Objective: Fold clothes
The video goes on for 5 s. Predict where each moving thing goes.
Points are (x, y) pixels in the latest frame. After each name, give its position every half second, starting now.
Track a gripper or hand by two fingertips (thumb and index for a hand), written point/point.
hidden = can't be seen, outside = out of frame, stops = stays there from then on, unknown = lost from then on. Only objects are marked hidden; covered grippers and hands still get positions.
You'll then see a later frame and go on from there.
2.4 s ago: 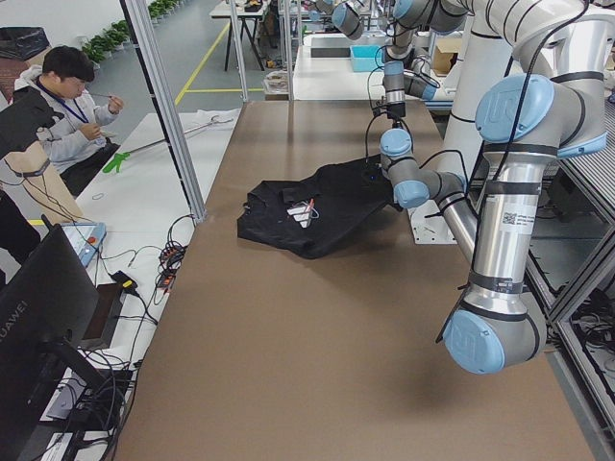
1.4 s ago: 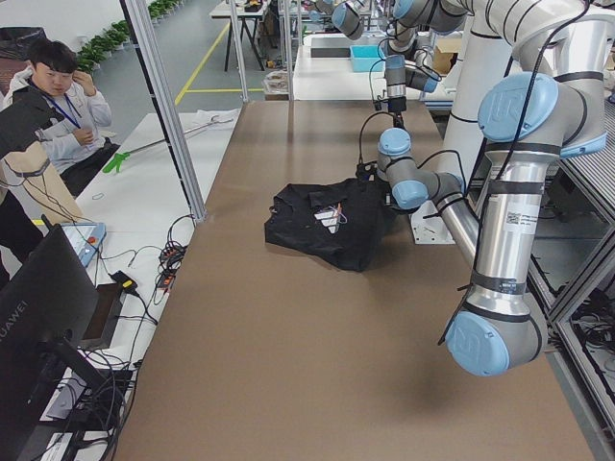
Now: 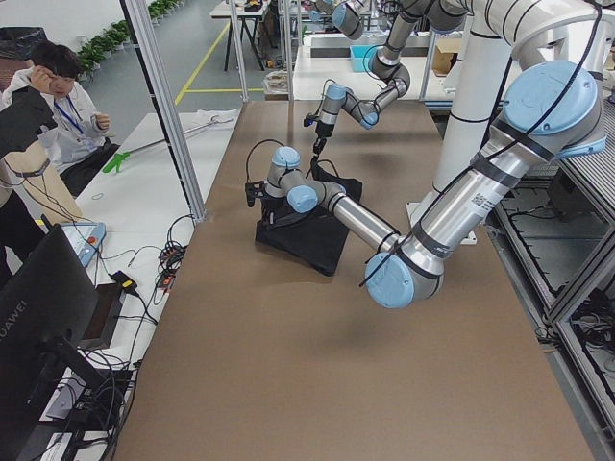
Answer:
black t-shirt: (310, 222) (310, 223) (309, 223) (308, 224) (307, 225) (307, 225) (305, 225) (302, 224) (299, 224) (291, 225) (278, 228)
left gripper: (268, 226)/(271, 225) (264, 240)/(267, 238) (277, 254)/(281, 252) (294, 267)/(298, 266) (308, 276)/(313, 276) (318, 280)/(322, 280) (314, 279)/(317, 279) (297, 275)/(300, 275) (280, 270)/(283, 270) (257, 261)/(260, 261) (226, 246)/(228, 246)
hand on the left: (46, 73)/(51, 72) (47, 77)/(51, 78) (52, 85)/(53, 85) (58, 93)/(55, 93) (75, 109)/(72, 110) (104, 136)/(105, 139) (118, 146)/(122, 151) (119, 143)/(123, 146) (119, 139)/(123, 142) (121, 138)/(126, 141) (127, 140)/(131, 143)
hand on the right: (97, 116)/(93, 115) (98, 117)/(94, 116) (98, 117)/(94, 116) (97, 117)/(93, 116) (105, 121)/(101, 121) (123, 129)/(119, 132) (130, 133)/(127, 138) (129, 134)/(126, 139) (128, 136)/(125, 141) (130, 137)/(127, 142) (134, 137)/(133, 143)

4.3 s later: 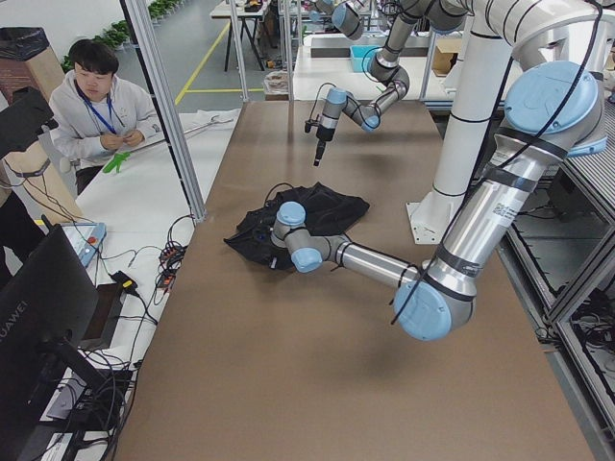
black t-shirt: (297, 224) (284, 227) (272, 229) (273, 229) (275, 229) (276, 229) (276, 229) (278, 227) (291, 218) (296, 215) (302, 212)
left gripper: (271, 268)/(274, 268) (240, 253)/(242, 253) (211, 239)/(214, 239) (211, 241)/(215, 241) (211, 242)/(215, 243) (211, 244)/(215, 245) (212, 245)/(216, 246) (212, 247)/(216, 248) (214, 247)/(219, 249) (217, 246)/(221, 248) (219, 245)/(224, 247)
right gripper: (314, 165)/(318, 166) (315, 166)/(318, 167) (315, 167)/(318, 168) (311, 175)/(315, 176) (307, 182)/(313, 184) (303, 190)/(310, 192) (306, 189)/(311, 191) (310, 188)/(314, 189) (326, 183)/(328, 184) (330, 182)/(333, 183) (335, 181)/(338, 182)
hand on the left: (119, 137)/(124, 140) (124, 139)/(129, 142) (128, 141)/(132, 145) (115, 153)/(118, 158) (103, 164)/(104, 171) (90, 176)/(90, 184) (86, 180)/(83, 190) (84, 181)/(79, 192) (95, 163)/(94, 170) (95, 156)/(95, 163) (94, 149)/(96, 155)

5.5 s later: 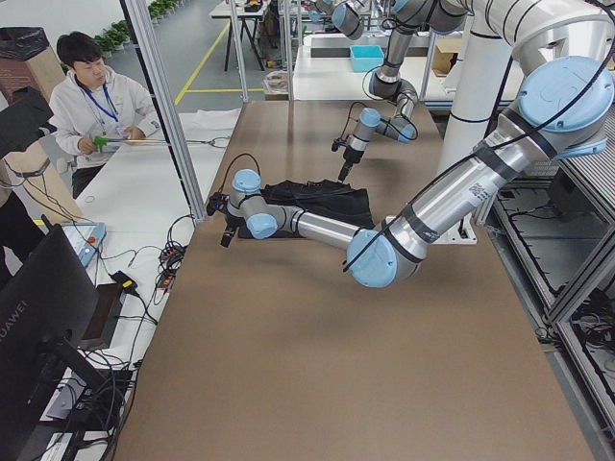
left gripper: (222, 245)/(227, 247) (223, 246)/(228, 248) (224, 247)/(229, 249) (225, 248)/(230, 250) (225, 248)/(230, 250) (225, 249)/(230, 250) (229, 246)/(233, 247) (236, 241)/(241, 242) (262, 241)/(267, 242) (298, 243)/(306, 244) (306, 242)/(312, 242)
right gripper: (339, 181)/(343, 181) (347, 189)/(354, 190) (348, 191)/(356, 192) (348, 190)/(354, 191) (349, 189)/(353, 190) (351, 182)/(354, 183) (349, 177)/(353, 178) (345, 178)/(349, 178) (339, 177)/(343, 178) (333, 175)/(336, 176) (332, 176)/(336, 177)
hand on the left: (94, 143)/(97, 149) (97, 148)/(100, 154) (83, 163)/(84, 170) (66, 179)/(66, 186) (66, 179)/(66, 186) (66, 179)/(66, 186) (66, 179)/(66, 186) (66, 179)/(66, 186) (66, 179)/(66, 186) (66, 179)/(66, 186) (73, 153)/(76, 158)
hand on the right: (126, 132)/(125, 139) (123, 135)/(122, 142) (123, 135)/(120, 142) (120, 136)/(117, 143) (103, 141)/(100, 147) (96, 144)/(94, 150) (98, 144)/(96, 152) (98, 144)/(96, 152) (98, 144)/(96, 152) (98, 144)/(96, 152) (95, 121)/(93, 124)

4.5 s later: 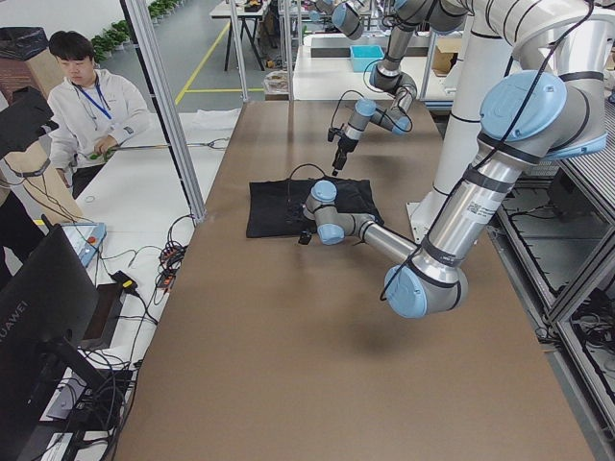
black t-shirt: (312, 206) (311, 209) (310, 211) (310, 214) (310, 219) (310, 224) stops
left gripper: (299, 243)/(307, 244) (307, 242)/(313, 242) (314, 241)/(319, 241) (319, 243)/(323, 243) (321, 248)/(325, 248) (324, 253)/(328, 253) (340, 257)/(344, 257) (367, 259)/(374, 261) (383, 260)/(390, 263) (381, 258)/(388, 262) (378, 256)/(384, 260)
hand on the left: (66, 179)/(66, 186) (74, 152)/(76, 158) (81, 125)/(86, 129) (86, 115)/(92, 118) (89, 114)/(95, 118) (93, 113)/(98, 117) (89, 112)/(95, 116) (80, 112)/(85, 114) (74, 112)/(80, 113) (74, 111)/(81, 112) (69, 106)/(75, 107)
hand on the right: (98, 144)/(96, 152) (95, 120)/(92, 123) (92, 96)/(89, 94) (92, 87)/(90, 83) (95, 86)/(93, 82) (99, 85)/(96, 80) (95, 88)/(93, 84) (87, 96)/(84, 93) (80, 97)/(77, 94) (77, 90)/(74, 86) (76, 91)/(74, 87)

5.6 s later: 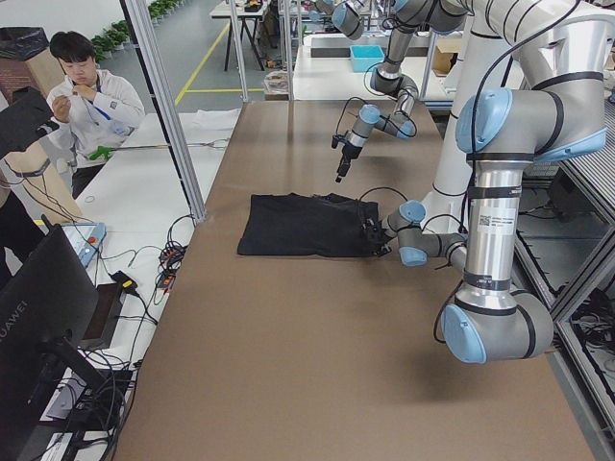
black t-shirt: (310, 226) (310, 226) (310, 226) (310, 226) (310, 226) (310, 226) (310, 226) (310, 226) (314, 222) (324, 217) (319, 218)
left gripper: (375, 254)/(379, 256) (374, 252)/(378, 255) (374, 251)/(378, 254) (374, 251)/(378, 254) (374, 251)/(378, 254) (374, 251)/(378, 254) (374, 251)/(378, 254) (374, 251)/(377, 254) (377, 236)/(380, 238) (374, 213)/(377, 215) (342, 211)/(345, 213)
right gripper: (336, 181)/(340, 182) (336, 181)/(340, 182) (338, 183)/(342, 184) (343, 188)/(348, 190) (348, 193)/(354, 196) (352, 196)/(359, 199) (354, 198)/(361, 201) (357, 199)/(361, 201) (363, 190)/(365, 191) (371, 174)/(374, 175) (353, 174)/(356, 175)
hand on the left: (63, 99)/(68, 100) (61, 99)/(66, 100) (60, 96)/(64, 97) (60, 87)/(63, 86) (61, 78)/(61, 74) (63, 73)/(62, 67) (66, 72)/(66, 66) (65, 73)/(64, 67) (66, 93)/(67, 94) (73, 121)/(77, 125) (84, 136)/(88, 140)
hand on the right: (76, 91)/(73, 88) (75, 98)/(71, 95) (76, 102)/(73, 99) (83, 102)/(80, 101) (90, 102)/(87, 103) (96, 94)/(94, 94) (103, 79)/(101, 74) (104, 75)/(102, 69) stops

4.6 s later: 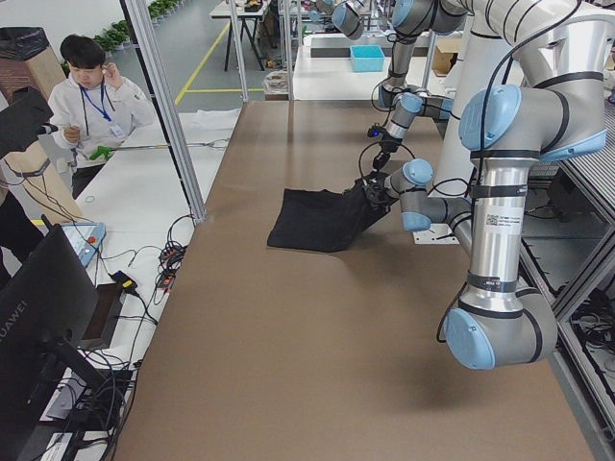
black t-shirt: (327, 216) (316, 219) (305, 222) (299, 224) (297, 225) (296, 226) (296, 226) (296, 226) (294, 223) (292, 219) (290, 217)
green-handled reacher tool: (154, 147) (154, 147) (154, 147) (154, 147) (154, 147) (153, 151) (151, 155) (147, 156) (144, 157) (141, 157) (138, 157)
left gripper: (372, 206)/(375, 208) (331, 213)/(335, 214) (291, 219)/(295, 221) (269, 223)/(273, 225) (259, 226)/(263, 228) (257, 227)/(260, 229) (257, 228)/(261, 230) (257, 231)/(261, 232) stops
right gripper: (374, 170)/(377, 171) (345, 175)/(348, 176) (316, 180)/(320, 181) (303, 182)/(307, 184) (298, 182)/(302, 184) (303, 186)/(308, 188) (308, 190)/(313, 192) (302, 191)/(307, 194) (293, 189)/(298, 192) (284, 187)/(289, 189) (277, 184)/(282, 186)
hand on the left: (76, 129)/(80, 132) (87, 138)/(91, 142) (99, 147)/(102, 153) (103, 151)/(107, 158) (103, 151)/(107, 158) (103, 151)/(108, 158) (103, 152)/(108, 158) (104, 152)/(108, 158) (103, 154)/(106, 161) (101, 157)/(104, 163) (100, 158)/(103, 165)

